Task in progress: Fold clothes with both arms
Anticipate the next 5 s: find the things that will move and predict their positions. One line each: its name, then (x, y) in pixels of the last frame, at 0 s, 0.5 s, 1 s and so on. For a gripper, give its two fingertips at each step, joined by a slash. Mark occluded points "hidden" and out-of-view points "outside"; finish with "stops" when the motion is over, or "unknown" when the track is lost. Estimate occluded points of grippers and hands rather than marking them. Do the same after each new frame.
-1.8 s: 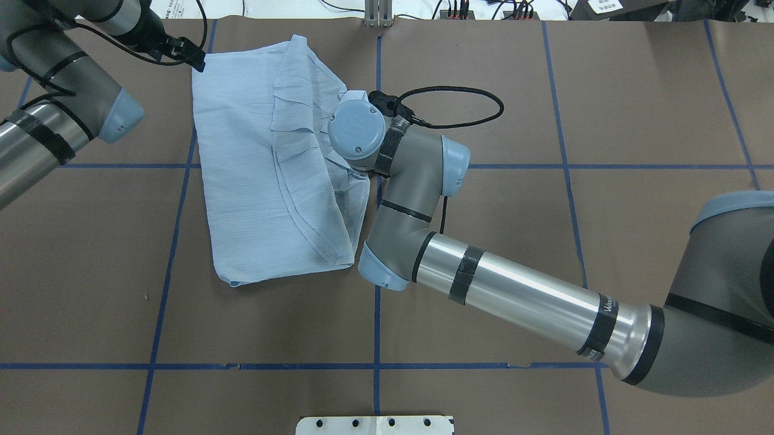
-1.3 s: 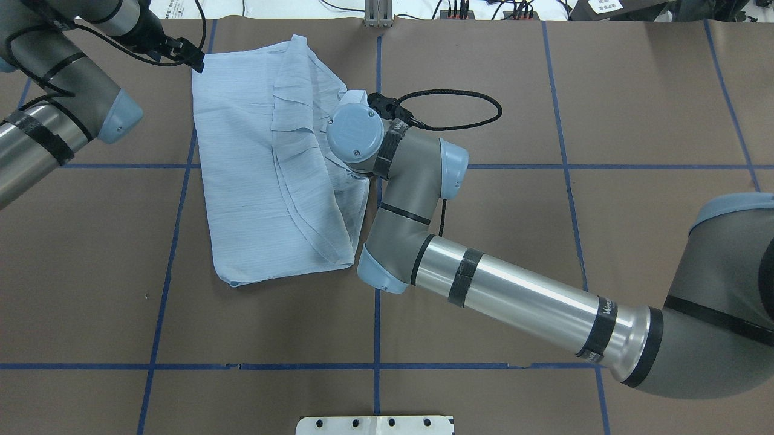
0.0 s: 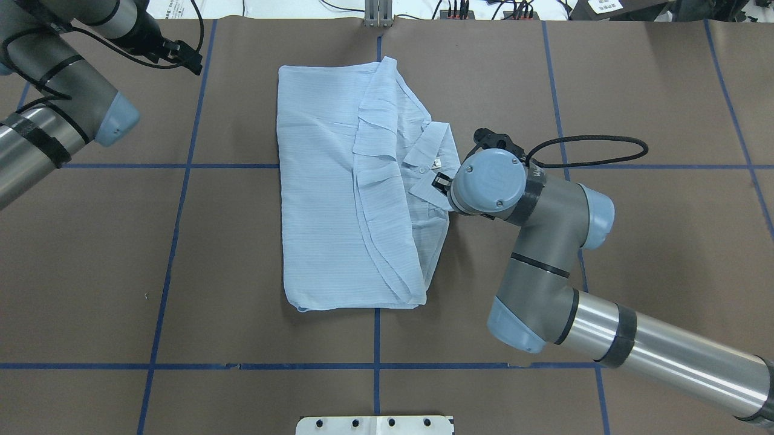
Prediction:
light blue shirt: (358, 186) (371, 190) (373, 191) (373, 191) (373, 191) (373, 191) (373, 191) (373, 191) (373, 191) (375, 191) (381, 192)
robot's left gripper: (160, 60)/(199, 71) (160, 60)/(198, 71) (157, 64)/(196, 75) (156, 73)/(193, 84) stops
robot's right gripper: (459, 199)/(460, 200) (472, 198)/(491, 206) (442, 172)/(487, 183) (380, 168)/(424, 172) (358, 180)/(400, 178) (361, 186)/(401, 181) (364, 188)/(404, 182) (368, 189)/(407, 181) (388, 179)/(426, 167) (440, 167)/(479, 149) (518, 175)/(558, 153)

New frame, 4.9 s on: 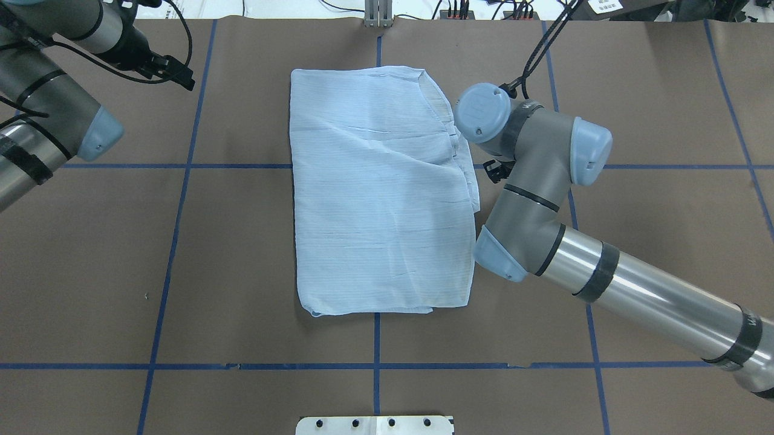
robot's left gripper: (154, 75)/(191, 87) (154, 81)/(191, 92) (177, 138)/(214, 142) (239, 210)/(279, 207) (268, 256)/(311, 252) (280, 288)/(324, 284) (283, 297)/(325, 294) (296, 298)/(317, 296) (307, 297)/(312, 297) stops
robot's right gripper: (514, 174)/(554, 152) (494, 173)/(537, 158) (500, 188)/(549, 184) (500, 213)/(546, 220) (496, 227)/(541, 235) (495, 228)/(540, 236) (494, 228)/(539, 236) (494, 228)/(539, 236) (493, 232)/(538, 240) (468, 244)/(512, 261) (439, 272)/(477, 301)

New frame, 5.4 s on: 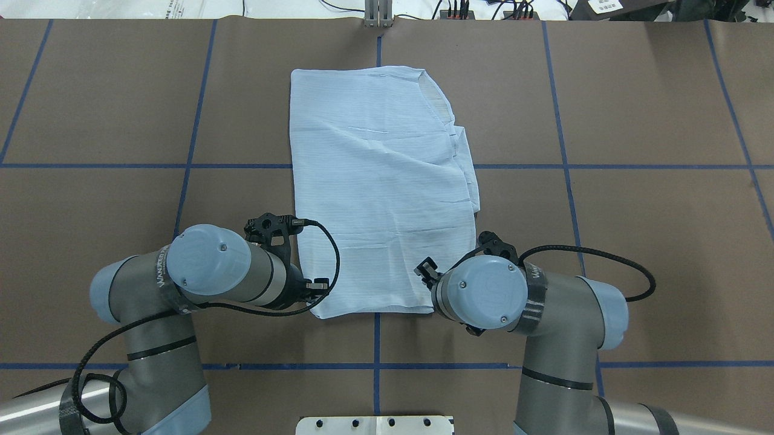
light blue shirt: (381, 192) (381, 192) (381, 192) (381, 193) (380, 197) (379, 208) (384, 247) (385, 258) (382, 242) (381, 230) (380, 220)
robot's left gripper: (312, 296)/(313, 296) (313, 296)/(313, 296) (312, 295)/(313, 295) (312, 295)/(312, 295) (314, 296)/(314, 296) (312, 312)/(313, 312) (300, 340)/(301, 340) (307, 313)/(308, 313) (307, 234)/(307, 234) (313, 196)/(313, 196) (310, 179)/(311, 179)
robot's right gripper: (428, 281)/(458, 313) (423, 285)/(447, 316) (418, 286)/(439, 315) (411, 286)/(424, 305) (414, 290)/(414, 290) (425, 303)/(425, 304) (435, 346)/(436, 347) (420, 320)/(421, 321) (408, 250)/(409, 251) (402, 207)/(403, 208) (403, 187)/(404, 188)

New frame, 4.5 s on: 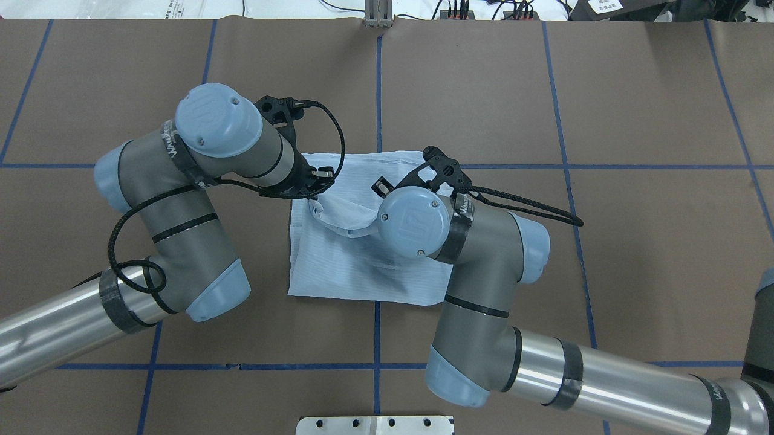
light blue shirt: (381, 230) (380, 219) (379, 209) stops
robot's left gripper: (313, 195)/(313, 195) (310, 179)/(311, 179) (309, 169)/(309, 169) (307, 156)/(313, 156) (287, 151)/(327, 150) (297, 180)/(338, 182) (289, 167)/(330, 171) (272, 122)/(312, 125) (245, 103)/(286, 110) (169, 69)/(209, 87) (46, 44)/(85, 68)
robot's right gripper: (402, 206)/(403, 206) (403, 187)/(404, 188) (403, 172)/(404, 173) (403, 157)/(413, 166) (406, 135)/(442, 160) (414, 130)/(452, 153) (413, 130)/(451, 153) (413, 131)/(451, 153) (433, 134)/(474, 150) (528, 112)/(578, 114) (691, 112)/(744, 100)

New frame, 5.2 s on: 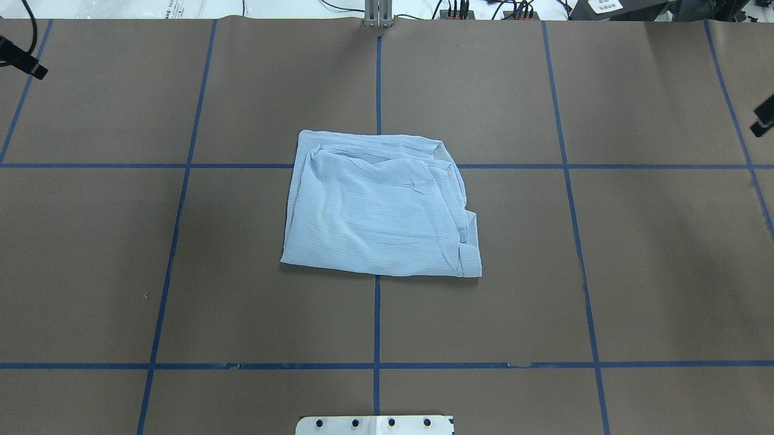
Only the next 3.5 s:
robot's left gripper: outside/(39, 76) outside outside outside outside stops
robot's right gripper: (761, 136)/outside outside outside outside stops

